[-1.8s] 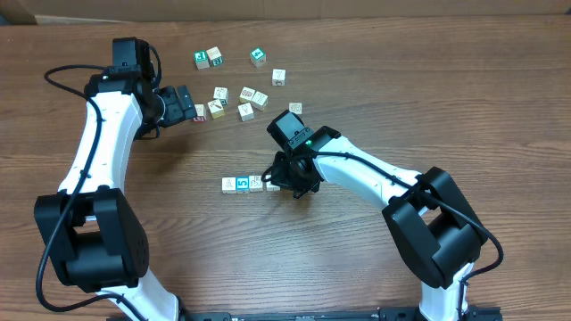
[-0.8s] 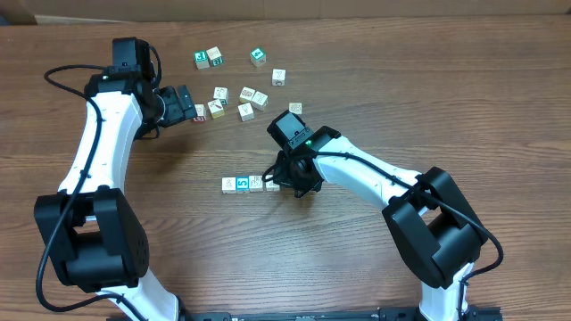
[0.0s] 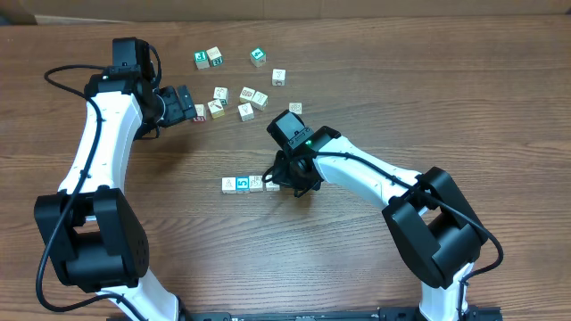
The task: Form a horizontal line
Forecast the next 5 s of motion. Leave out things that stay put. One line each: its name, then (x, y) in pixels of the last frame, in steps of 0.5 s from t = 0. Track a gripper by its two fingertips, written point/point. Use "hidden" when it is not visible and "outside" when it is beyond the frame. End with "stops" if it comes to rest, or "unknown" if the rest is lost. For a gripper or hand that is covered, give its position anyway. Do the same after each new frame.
robot's left gripper: (151, 128)/(190, 111) (151, 128)/(190, 111) (151, 128)/(190, 111) (151, 128)/(190, 111) (151, 128)/(190, 111) (151, 128)/(190, 111) (151, 128)/(190, 111) (153, 121)/(191, 103) (179, 174)/(180, 174) (198, 185)/(198, 185) (212, 182)/(212, 182)
robot's right gripper: (287, 181)/(287, 181) (281, 183)/(281, 183) (284, 182)/(284, 182) (294, 181)/(294, 181) (298, 181)/(298, 181) (299, 143)/(341, 144) (332, 133)/(373, 137) (322, 130)/(362, 135) (327, 150)/(327, 150) (297, 173)/(297, 173) (292, 183)/(292, 183)

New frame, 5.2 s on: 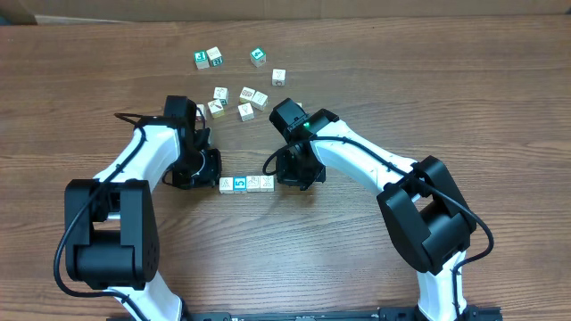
white block with letter A: (226, 185) (226, 185) (226, 185) (226, 185) (226, 185) (227, 185) (230, 185) (232, 184) (235, 184) (237, 184) (241, 185)
blue number 5 block: (240, 185) (240, 185) (240, 185) (240, 185) (240, 185) (241, 185) (243, 185) (246, 185) (249, 185) (251, 185) (255, 185)
white picture block: (253, 184) (253, 184) (253, 184) (253, 184) (253, 184) (255, 184) (257, 184) (259, 185) (262, 185) (265, 185) (268, 185)
white block with letter X: (267, 184) (267, 184) (267, 184) (267, 184) (267, 184) (268, 184) (270, 185) (272, 186) (275, 186) (278, 185) (281, 186)
robot's left gripper: (215, 183)/(215, 183) (216, 183)/(216, 183) (216, 183)/(216, 183) (216, 184)/(216, 184) (216, 182)/(216, 182) (220, 182)/(220, 182) (222, 181)/(222, 180) (224, 179)/(224, 179) (229, 178)/(229, 178) stops
robot's right gripper: (292, 183)/(292, 183) (289, 183)/(289, 183) (286, 182)/(286, 182) (287, 186)/(287, 186) (281, 188)/(281, 188) (280, 187)/(280, 187) (283, 189)/(283, 189) (287, 186)/(287, 186) (290, 184)/(290, 184) stops

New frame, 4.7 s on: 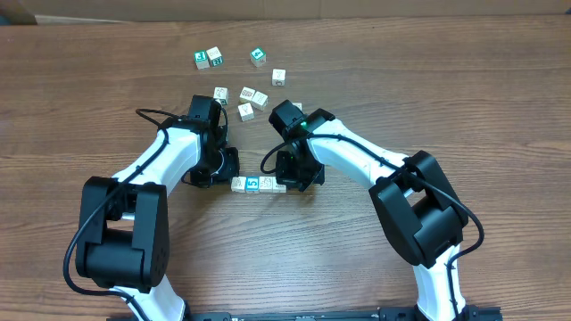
robot's left gripper: (231, 179)/(231, 178) (233, 179)/(233, 179) (236, 180)/(236, 180) (236, 181)/(236, 181) (236, 181)/(236, 181) (236, 181)/(236, 181) (235, 181)/(235, 181) (236, 180)/(236, 180) (237, 180)/(237, 180) (234, 178)/(234, 178) (211, 171)/(211, 171)
robot's right gripper: (291, 186)/(291, 186) (294, 182)/(294, 182) (297, 185)/(297, 185) (298, 180)/(298, 180) (300, 188)/(300, 188) (296, 186)/(296, 186) (295, 183)/(295, 183) (297, 181)/(297, 181) (298, 181)/(298, 181) (301, 181)/(301, 181) (336, 170)/(336, 170)

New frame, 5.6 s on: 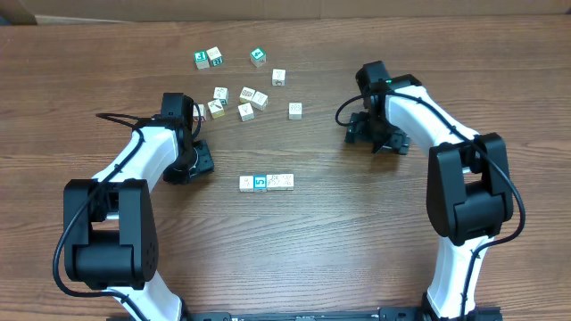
robot's left gripper: (189, 176)/(207, 169) (179, 179)/(216, 166) (179, 179)/(216, 166) (166, 173)/(205, 161) (174, 171)/(211, 157) (178, 179)/(214, 168) (175, 193)/(212, 183) (173, 207)/(211, 198) (167, 206)/(207, 199) (155, 191)/(200, 187) (154, 189)/(199, 186)
robot's right gripper: (357, 142)/(394, 149) (352, 127)/(390, 136) stops

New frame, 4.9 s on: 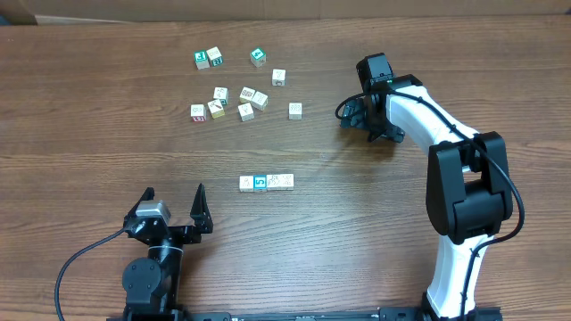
robot's right gripper: (351, 123)/(389, 132) (351, 123)/(389, 132) (351, 123)/(389, 132) (351, 123)/(389, 132) (357, 129)/(396, 138) (347, 109)/(386, 113) (345, 135)/(384, 130) (360, 146)/(401, 136) (375, 157)/(417, 148) (374, 175)/(415, 165) (374, 187)/(413, 178)

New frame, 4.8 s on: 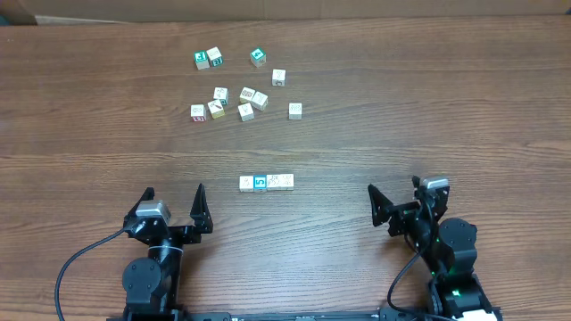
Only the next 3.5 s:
robot's right gripper: (373, 187)/(412, 178) (374, 193)/(413, 185) (379, 196)/(419, 191) (385, 190)/(427, 184) (399, 182)/(444, 176) stops

